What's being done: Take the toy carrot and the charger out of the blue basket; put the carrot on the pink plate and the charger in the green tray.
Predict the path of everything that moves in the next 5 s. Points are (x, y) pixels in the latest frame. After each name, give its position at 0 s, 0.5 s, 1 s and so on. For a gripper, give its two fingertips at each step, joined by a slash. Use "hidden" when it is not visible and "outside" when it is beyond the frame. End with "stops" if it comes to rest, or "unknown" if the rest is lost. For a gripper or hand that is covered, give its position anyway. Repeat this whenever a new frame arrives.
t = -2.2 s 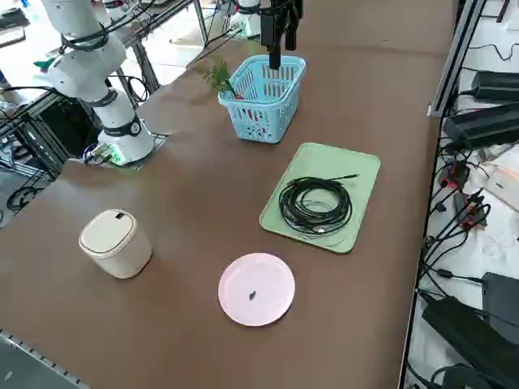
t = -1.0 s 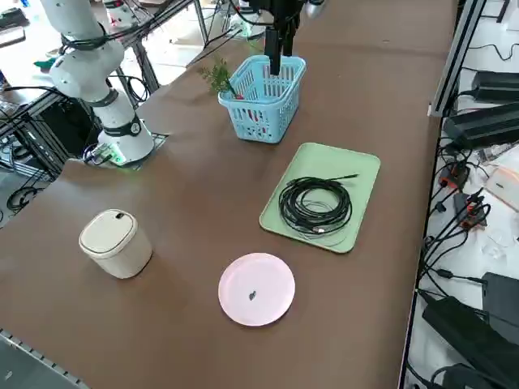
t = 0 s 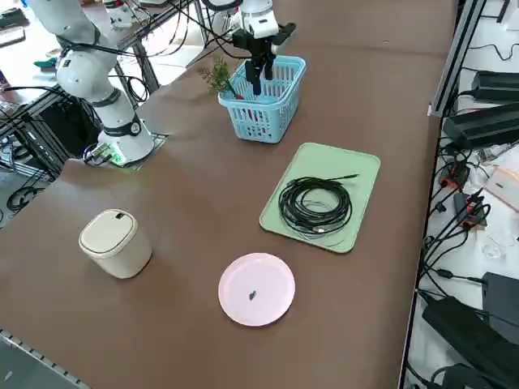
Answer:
toy carrot with green leaves: (233, 92) (233, 92) (232, 92) (232, 93) (232, 93) (234, 91) (235, 89) (237, 80) (240, 64) (242, 50) (241, 40)
gripper: (257, 94)/(269, 80) (256, 100)/(267, 86) (251, 109)/(263, 96) (245, 115)/(256, 102) (244, 117)/(255, 104) (245, 117)/(256, 105) (247, 117)/(255, 109) (249, 114)/(254, 109) (250, 102)/(254, 98) (254, 74)/(259, 70) (257, 64)/(262, 59)

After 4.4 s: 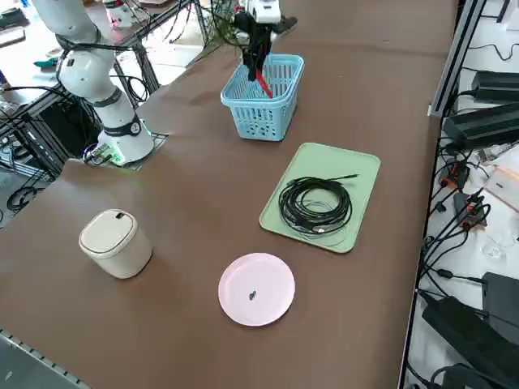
toy carrot with green leaves: (242, 53) (241, 42) (232, 60) (214, 106) (206, 170) (203, 227) (208, 246) (210, 254) (212, 259) (214, 265) (217, 273)
gripper: (252, 80)/(257, 76) (256, 63)/(261, 59) (253, 82)/(258, 75) (237, 135)/(242, 127) (242, 198)/(246, 189) (244, 256)/(247, 245) (250, 268)/(253, 257) (250, 278)/(253, 267) (253, 281)/(256, 270) (254, 282)/(257, 272) (252, 285)/(256, 272)

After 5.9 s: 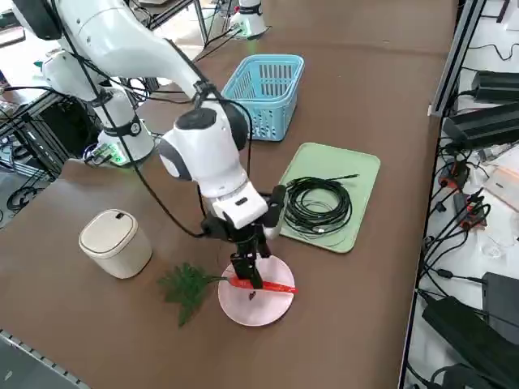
gripper: (257, 287)/(265, 257) (259, 247)/(268, 217) (258, 175)/(270, 149) (270, 97)/(283, 79) (278, 65)/(291, 51) (277, 75)/(289, 62) (274, 86)/(285, 72) (274, 92)/(284, 79) (276, 98)/(285, 85) (278, 106)/(286, 93) (278, 110)/(286, 97)

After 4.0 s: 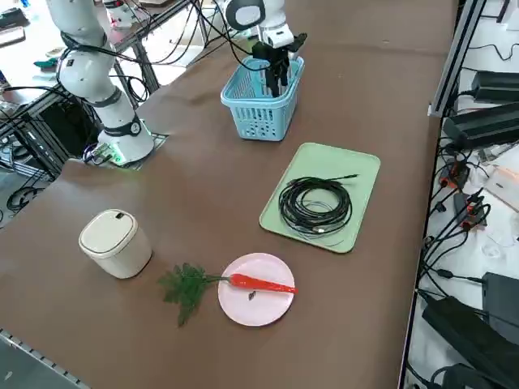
gripper: (276, 98)/(285, 85) (278, 106)/(286, 93) (278, 110)/(286, 97) (277, 113)/(285, 100) (276, 115)/(284, 102) (277, 116)/(283, 106) (277, 116)/(282, 107) (279, 114)/(281, 111) (280, 113)/(281, 112) (280, 108)/(280, 107) (277, 102)/(277, 101)

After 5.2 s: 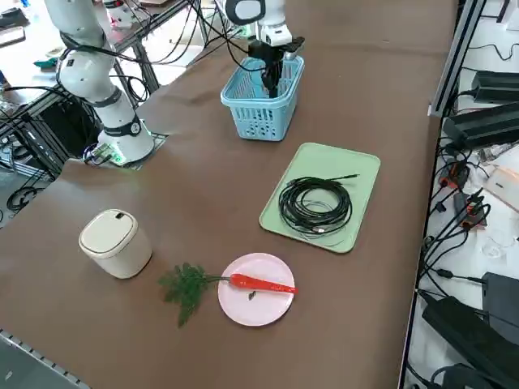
charger with white cable: (272, 102) (273, 95) (274, 88) (276, 80) (277, 70) (285, 82) (294, 93) (310, 106) (326, 119) (342, 132) (341, 135)
gripper: (274, 99)/(274, 98) (273, 84)/(273, 84) (275, 74)/(275, 74) (275, 68)/(276, 67) (278, 59)/(279, 59) (281, 65)/(282, 64) (292, 86)/(293, 86) (318, 115)/(318, 114) (334, 122)/(335, 122) (344, 123)/(345, 122) (343, 124)/(343, 123)

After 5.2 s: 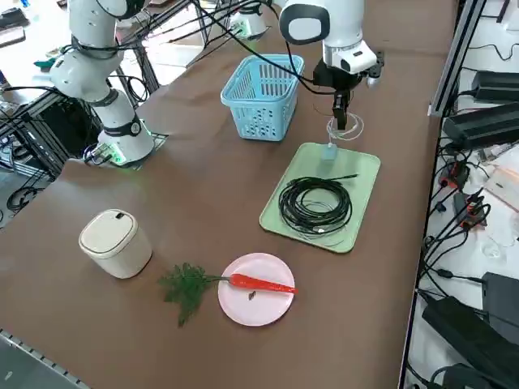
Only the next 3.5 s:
charger with white cable: (340, 136) (336, 149) (333, 162) (329, 175) stops
gripper: (342, 127)/(342, 126) (340, 134)/(340, 133) (334, 146)/(335, 143) (330, 154)/(335, 138) (336, 145)/(341, 125) (307, 87)/(317, 68) (271, 39)/(285, 24) (267, 58)/(283, 40)

